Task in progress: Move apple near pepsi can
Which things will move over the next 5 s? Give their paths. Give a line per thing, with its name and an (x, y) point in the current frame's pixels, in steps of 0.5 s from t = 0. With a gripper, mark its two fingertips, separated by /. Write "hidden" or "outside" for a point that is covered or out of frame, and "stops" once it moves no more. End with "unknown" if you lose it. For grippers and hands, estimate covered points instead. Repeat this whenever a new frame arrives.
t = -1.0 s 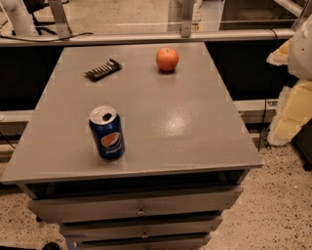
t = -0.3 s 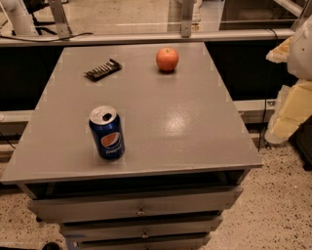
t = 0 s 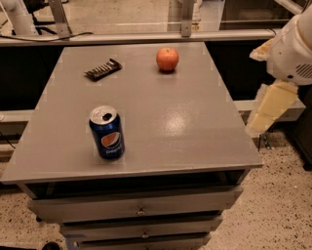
robot gripper with yellow fingers: (251, 132)/(251, 55) (219, 111)/(229, 47) (194, 90)/(214, 39) (182, 77)/(207, 36) (180, 76)/(205, 36) (172, 72)/(197, 36) (166, 68)/(189, 38) (162, 66)/(183, 40) (159, 66)/(178, 42) (160, 63)/(171, 48) (157, 62)/(165, 49)

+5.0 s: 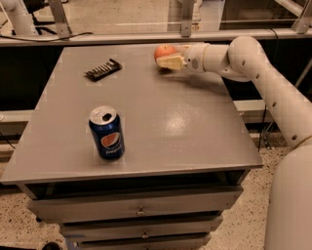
red apple: (166, 56) (162, 60) (158, 69) (151, 83) (143, 98) (137, 108) (136, 108) (142, 118) (143, 125) (143, 124) (143, 122)
robot gripper with yellow fingers: (157, 62)/(165, 49) (154, 66)/(163, 51) (152, 76)/(160, 58) (145, 93)/(152, 71) (138, 110)/(143, 84) (134, 122)/(137, 92) (134, 122)/(136, 92) (139, 131)/(140, 103) (141, 139)/(141, 111) (141, 138)/(142, 110) (140, 137)/(143, 109)

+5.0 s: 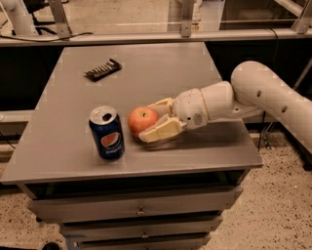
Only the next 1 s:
robot gripper with yellow fingers: (140, 137)/(143, 109) (153, 139)/(152, 99) (172, 135)/(170, 84)

